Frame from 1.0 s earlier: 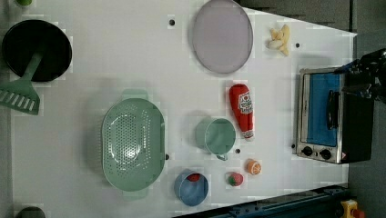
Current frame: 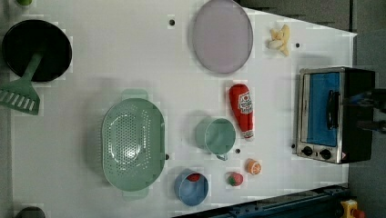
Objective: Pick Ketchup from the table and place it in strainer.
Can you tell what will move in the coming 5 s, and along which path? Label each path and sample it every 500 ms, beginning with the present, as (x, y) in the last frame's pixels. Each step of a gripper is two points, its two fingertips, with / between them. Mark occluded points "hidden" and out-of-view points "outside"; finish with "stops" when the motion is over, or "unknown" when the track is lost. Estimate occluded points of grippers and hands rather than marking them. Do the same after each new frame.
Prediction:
red plush ketchup bottle: (242, 109) (242, 109) (242, 109) (242, 109) (242, 109) (257, 108) (278, 106) (298, 105) (313, 103) (256, 114) (187, 123)
black two-finger gripper: (341, 101)/(358, 125) (285, 112)/(300, 110) (266, 108)/(281, 109) (248, 113)/(262, 112) (238, 114)/(252, 114) (249, 114)/(263, 113) (269, 112)/(281, 112) (288, 111)/(300, 111) (300, 109)/(312, 109) (243, 120)/(256, 120) (174, 130)/(188, 129)

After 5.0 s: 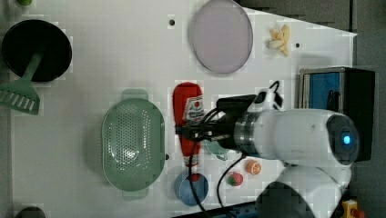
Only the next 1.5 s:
red plush ketchup bottle: (189, 122) (162, 128) (140, 133) (131, 134)
black two-finger gripper: (176, 130)/(191, 129) (149, 133)/(164, 132) (132, 133)/(151, 131) (129, 131)/(156, 129)

